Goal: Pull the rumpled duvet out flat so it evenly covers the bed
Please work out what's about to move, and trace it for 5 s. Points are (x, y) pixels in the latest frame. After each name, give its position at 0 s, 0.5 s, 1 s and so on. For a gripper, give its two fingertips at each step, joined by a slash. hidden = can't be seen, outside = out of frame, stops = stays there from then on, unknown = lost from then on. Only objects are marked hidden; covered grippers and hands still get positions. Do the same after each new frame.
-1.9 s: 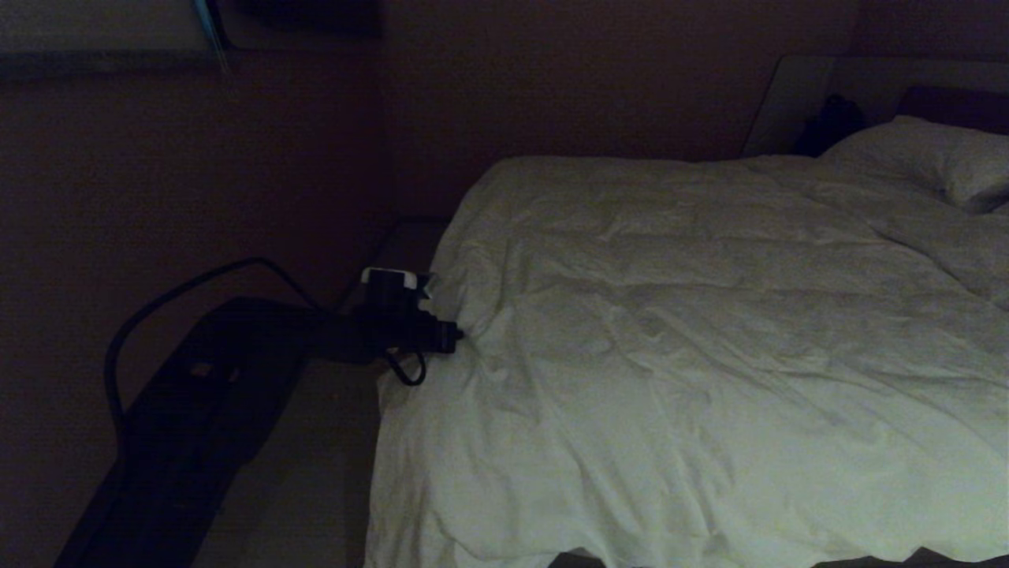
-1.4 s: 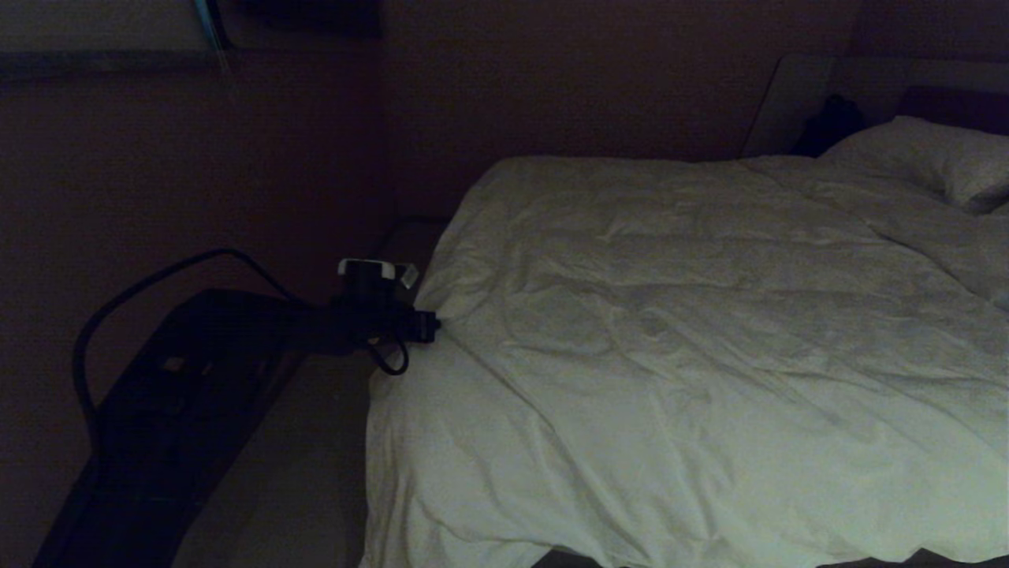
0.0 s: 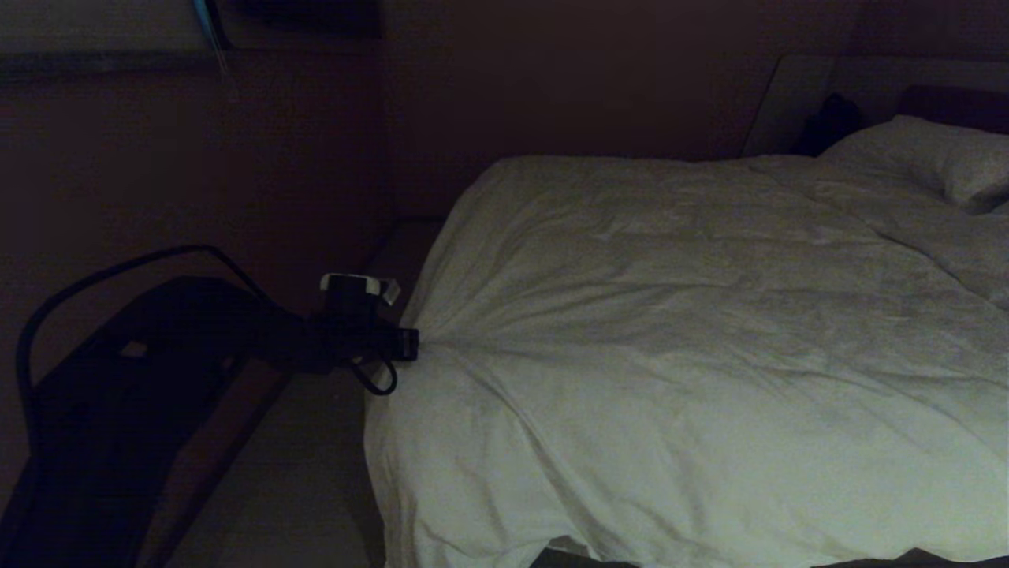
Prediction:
robot's left gripper: (415, 340)/(416, 340) (421, 343)/(423, 343) (423, 343)/(432, 343) (417, 321)/(451, 323) (401, 261)/(449, 263) (287, 183)/(292, 183) (84, 231)/(87, 231) outside outside outside outside

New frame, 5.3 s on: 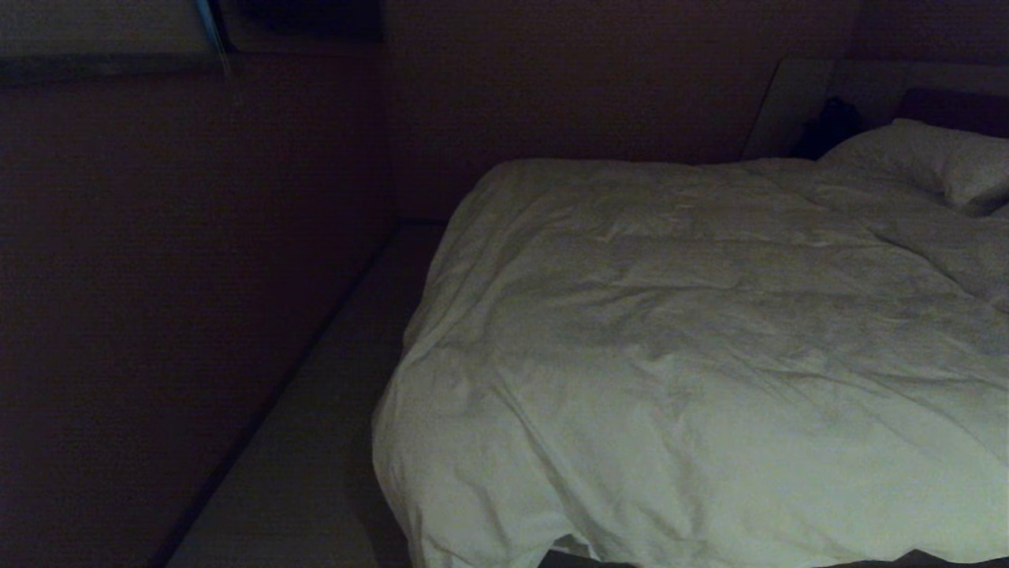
white duvet: (708, 371) (708, 371) (717, 372) (727, 373) (736, 374) (762, 375) (764, 366) (755, 351) (747, 341) stops

